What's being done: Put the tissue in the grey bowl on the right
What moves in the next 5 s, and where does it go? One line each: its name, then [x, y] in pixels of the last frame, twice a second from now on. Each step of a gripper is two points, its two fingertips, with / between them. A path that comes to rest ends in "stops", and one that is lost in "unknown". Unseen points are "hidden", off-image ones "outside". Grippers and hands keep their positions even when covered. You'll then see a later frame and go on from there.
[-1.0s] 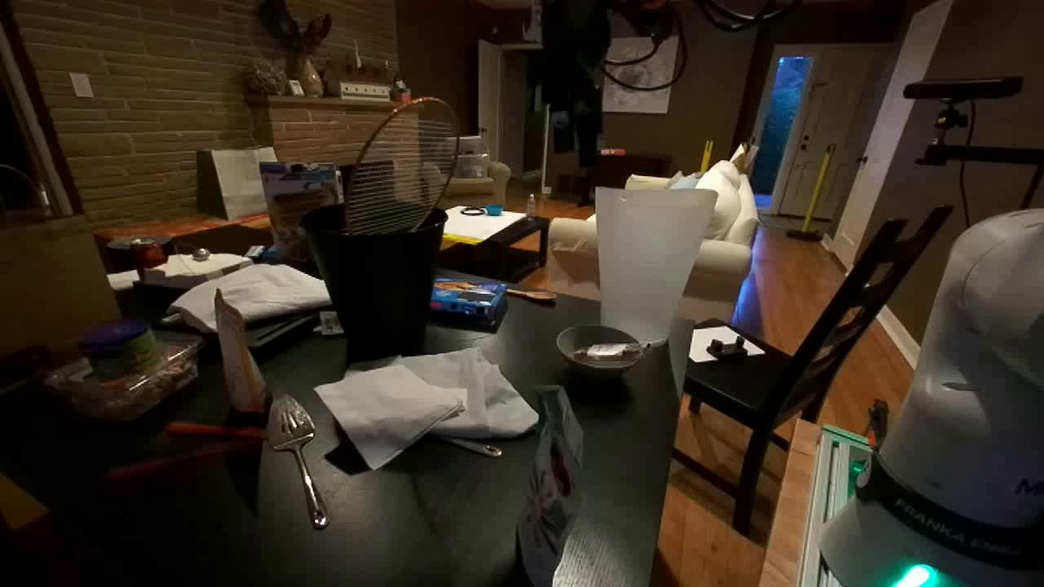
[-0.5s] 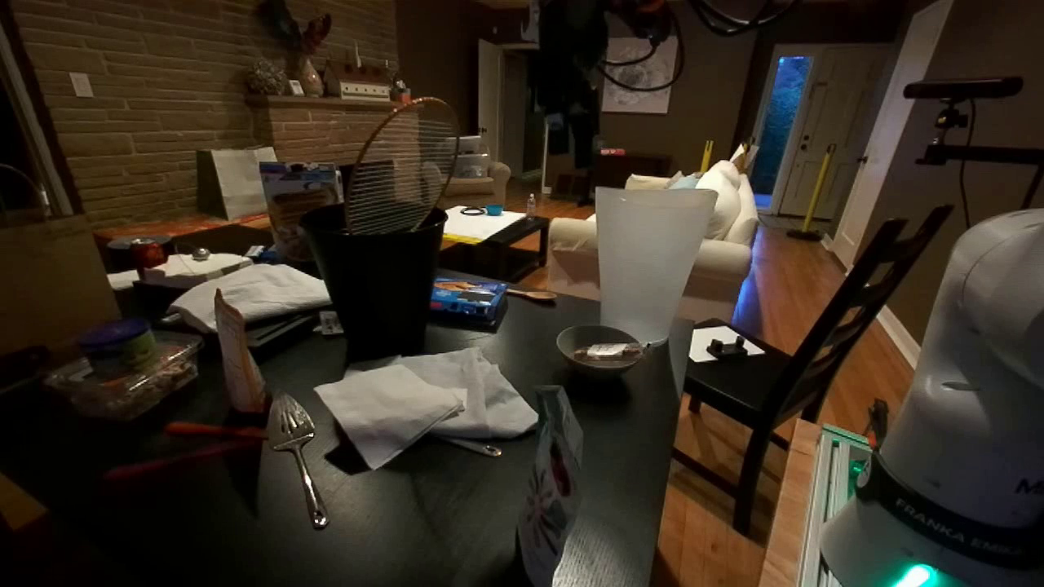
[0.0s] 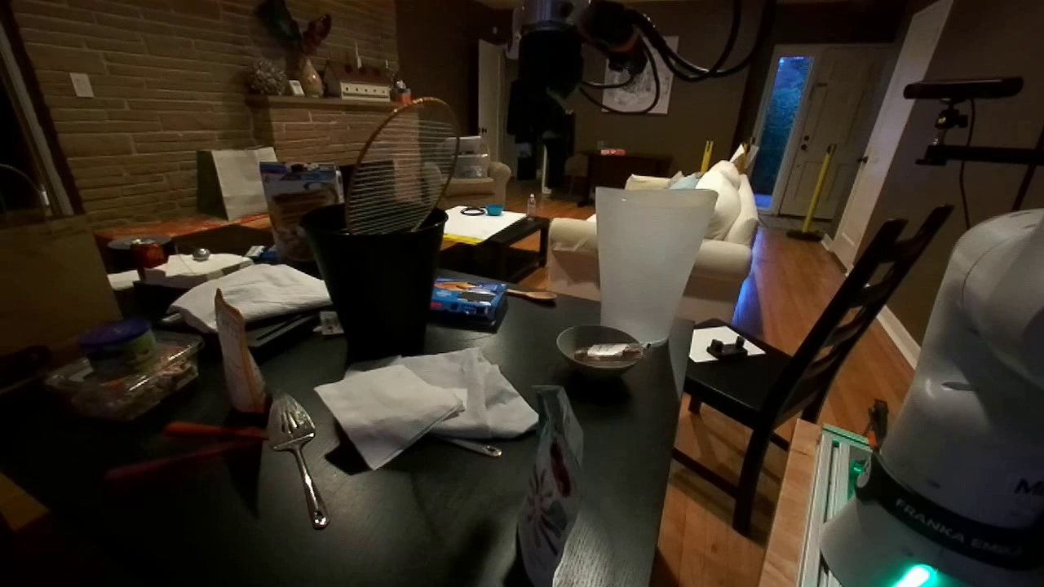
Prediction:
white tissue: [388, 409] [388, 409] [388, 409] [388, 409] [388, 409] [388, 409] [388, 409] [385, 409] [376, 409] [387, 406] [428, 388]
gripper: [557, 188]/[530, 182] [537, 207]/[503, 204] [527, 317]/[490, 325] [503, 321]/[460, 320] [479, 357]/[437, 340] [484, 404]/[447, 395] [467, 403]/[437, 398] [465, 407]/[443, 406] [454, 405]/[451, 405] [458, 385]/[458, 385] [504, 348]/[503, 348]

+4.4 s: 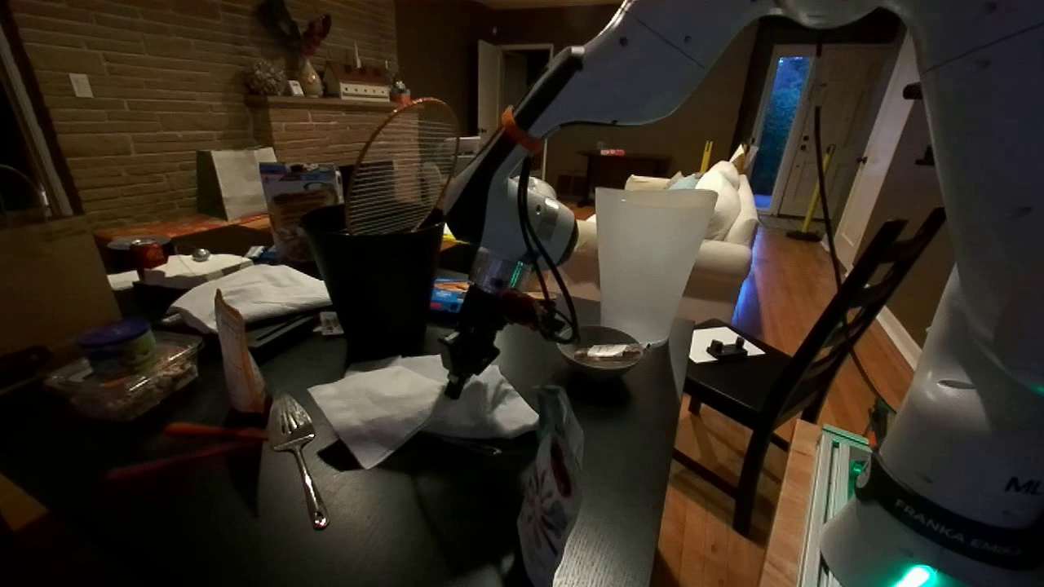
white tissue: [378, 409] [420, 392] [461, 374] [501, 360] [537, 357] [570, 352] [601, 338] [616, 330] [604, 335] [600, 342] [599, 343]
gripper: [455, 397]/[455, 397] [500, 350]/[500, 350] [505, 351]/[504, 351] [560, 312]/[560, 312] [580, 313]/[580, 313] [622, 340]/[622, 340] [649, 306]/[649, 306] [659, 312]/[658, 312] [623, 332]/[622, 332] [614, 361]/[614, 361] [646, 348]/[646, 348]

